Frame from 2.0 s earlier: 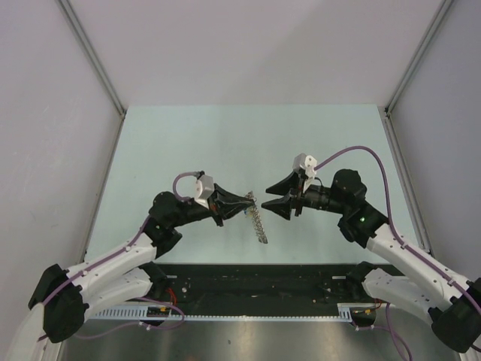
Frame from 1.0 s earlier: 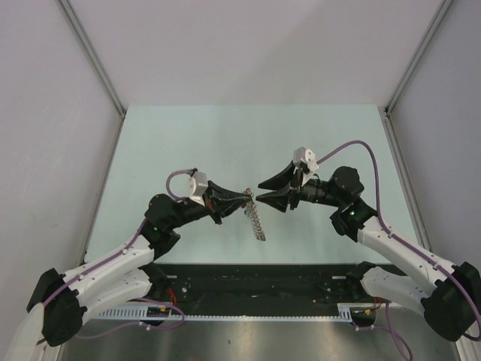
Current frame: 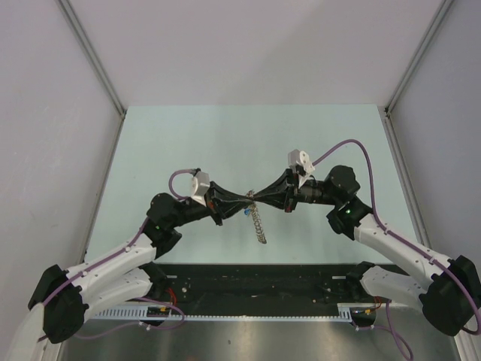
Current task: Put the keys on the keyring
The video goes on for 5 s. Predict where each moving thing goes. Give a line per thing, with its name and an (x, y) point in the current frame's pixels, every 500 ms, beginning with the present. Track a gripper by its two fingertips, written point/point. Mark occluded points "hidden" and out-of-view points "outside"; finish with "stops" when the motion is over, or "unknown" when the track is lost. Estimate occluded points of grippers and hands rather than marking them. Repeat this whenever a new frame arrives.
metal keyring disc with wire loops: (256, 217) (258, 219) (259, 222) (256, 225) (253, 227) (235, 210) (210, 198) (205, 196) (199, 196) stops
robot's left gripper: (253, 200)/(253, 200) (249, 193)/(252, 203) (251, 195)/(253, 207) (253, 203)/(254, 207) (253, 209)/(253, 209) (227, 192)/(227, 192) (199, 183)/(199, 183) (186, 180)/(186, 180) stops
robot's right gripper: (253, 196)/(253, 196) (254, 200)/(254, 200) (256, 203)/(256, 203) (255, 204)/(255, 204) (254, 207)/(254, 207) (254, 193)/(261, 179) (253, 199)/(260, 191) (253, 205)/(258, 198) (255, 206)/(257, 202) stops

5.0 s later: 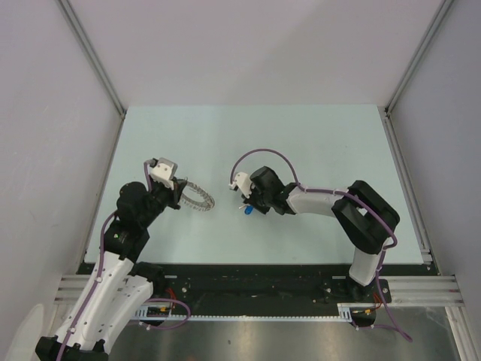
metal keyring disc with wire loops: (195, 196) (201, 195) (205, 198) (220, 206) (237, 214) (242, 215) (243, 217) stops
key with blue tag: (247, 209) (254, 199) (252, 199) (252, 199) (253, 200) (256, 203) (254, 207) stops
key with yellow tag: hidden (188, 202) (192, 202) (210, 207) (228, 211) hidden hidden hidden hidden hidden hidden
key with black tag: hidden hidden hidden hidden (227, 204) (234, 203) (237, 204) stops
robot's left gripper: (185, 180)/(185, 180) (187, 181)/(187, 181) (192, 183)/(192, 183) (210, 191)/(210, 191) (234, 195)/(234, 195) (241, 196)/(241, 196) (242, 199)/(242, 199) stops
robot's right gripper: (255, 204)/(255, 204) (254, 193)/(254, 193) (254, 194)/(254, 194) (250, 192)/(250, 192) (257, 194)/(257, 194) (258, 198)/(258, 198) (256, 201)/(256, 201) (250, 202)/(250, 202) stops

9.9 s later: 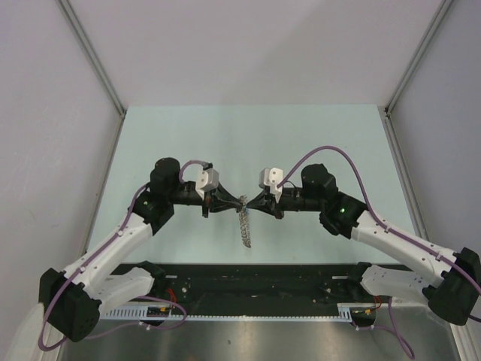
key with blue tag: (247, 210) (246, 210) (247, 209) (247, 208) (245, 207) (244, 205) (244, 198) (246, 195) (249, 198) (250, 201) (252, 203)
robot's left gripper: (243, 205)/(243, 205) (242, 205)/(242, 205) (243, 203)/(243, 203) (241, 198)/(241, 198) (240, 195)/(240, 195) (240, 194)/(240, 194) (240, 195)/(240, 195) (237, 189)/(238, 195) (237, 184)/(239, 197) (242, 195)/(242, 204) (247, 201)/(247, 206)

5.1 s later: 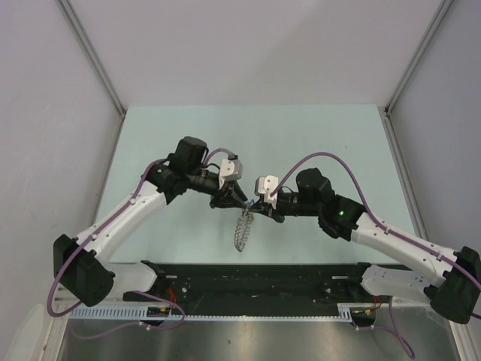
key with blue tag: (252, 203) (252, 203) (251, 204) (252, 203) (246, 207) (246, 204) (243, 212) (250, 216) (251, 220) stops
key with yellow tag: (251, 220) (251, 220) (253, 222) (254, 220) hidden hidden hidden (259, 229) (255, 229) hidden hidden
robot's left gripper: (247, 201)/(247, 206) (247, 201)/(246, 208) (247, 204)/(246, 211) (247, 210)/(247, 210) (242, 203)/(242, 203) (242, 195)/(242, 195) (238, 188)/(240, 193) (240, 182)/(242, 197) (243, 201)/(242, 210) (246, 205)/(245, 212) (249, 209)/(247, 216)

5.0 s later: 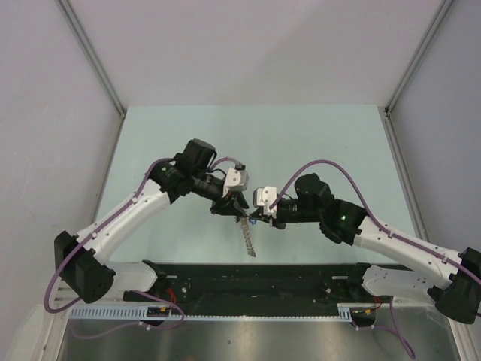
metal keyring disc with wire loops: (247, 234) (249, 234) (249, 236) (251, 232) (253, 233) (251, 226) (264, 193) (259, 175) (262, 190) (263, 199) (263, 201)
key with blue tag: (253, 221) (253, 221) (254, 218) (253, 217) (254, 218) (253, 212) (268, 178) (270, 165) (281, 199) (289, 201) (291, 202)
key with yellow tag: hidden hidden hidden hidden hidden hidden (269, 188) (273, 175) (269, 177) stops
key with black tag: (238, 219) (240, 221) (243, 222) (247, 218) (246, 219) (234, 217) hidden hidden hidden (285, 185) (285, 185)
robot's left gripper: (249, 209)/(247, 216) (248, 218)/(248, 218) (249, 216)/(249, 216) (251, 211)/(251, 211) (253, 209)/(253, 209) (242, 183)/(249, 200) (178, 162)/(203, 173) (148, 170)/(177, 174) (143, 171)/(173, 173) (137, 179)/(167, 180) (126, 184)/(157, 185)
robot's right gripper: (249, 216)/(249, 216) (250, 217)/(250, 217) (253, 214)/(253, 214) (256, 212)/(256, 212) (254, 214)/(254, 214) (252, 210)/(252, 210) (268, 167)/(268, 167) (268, 158)/(268, 158) (281, 197)/(282, 196) (289, 188)/(309, 182) (329, 176)/(359, 171)

